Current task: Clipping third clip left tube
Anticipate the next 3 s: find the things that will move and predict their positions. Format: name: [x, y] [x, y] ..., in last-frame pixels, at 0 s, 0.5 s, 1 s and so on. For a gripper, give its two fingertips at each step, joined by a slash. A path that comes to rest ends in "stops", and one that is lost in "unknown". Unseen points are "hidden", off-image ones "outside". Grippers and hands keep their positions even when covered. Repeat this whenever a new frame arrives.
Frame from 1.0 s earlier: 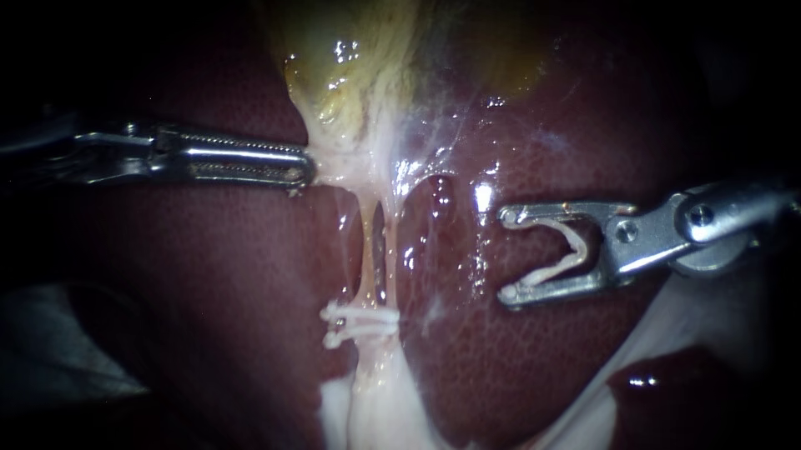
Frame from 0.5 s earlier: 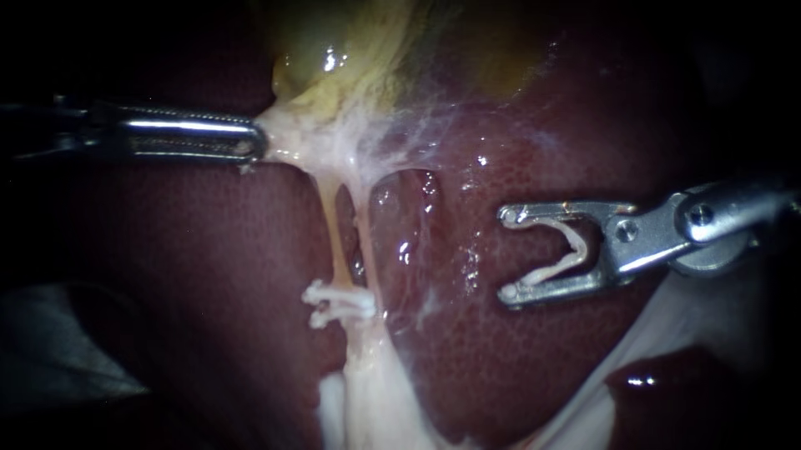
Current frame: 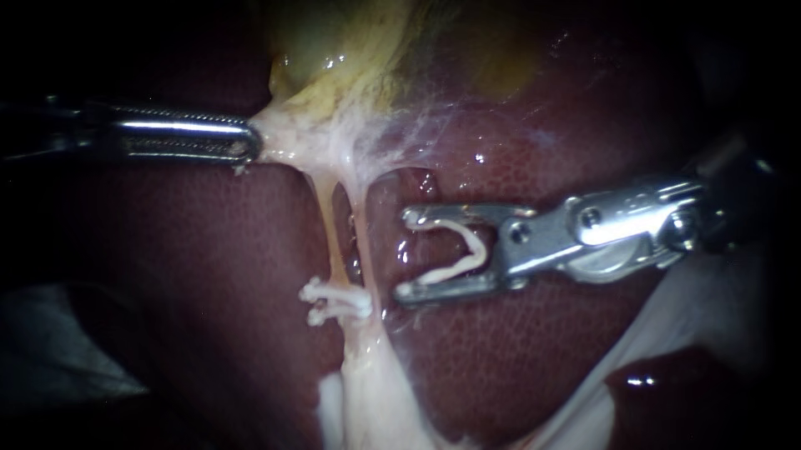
white surgical clip: [446, 254] [387, 259] [374, 247] [357, 242] [336, 247] [328, 244] [323, 238]
right gripper: [404, 216]/[396, 294] [353, 226]/[342, 296] [339, 219]/[330, 284] [320, 214]/[313, 278] [296, 222]/[293, 283] [284, 228]/[284, 270] [279, 236]/[279, 249]

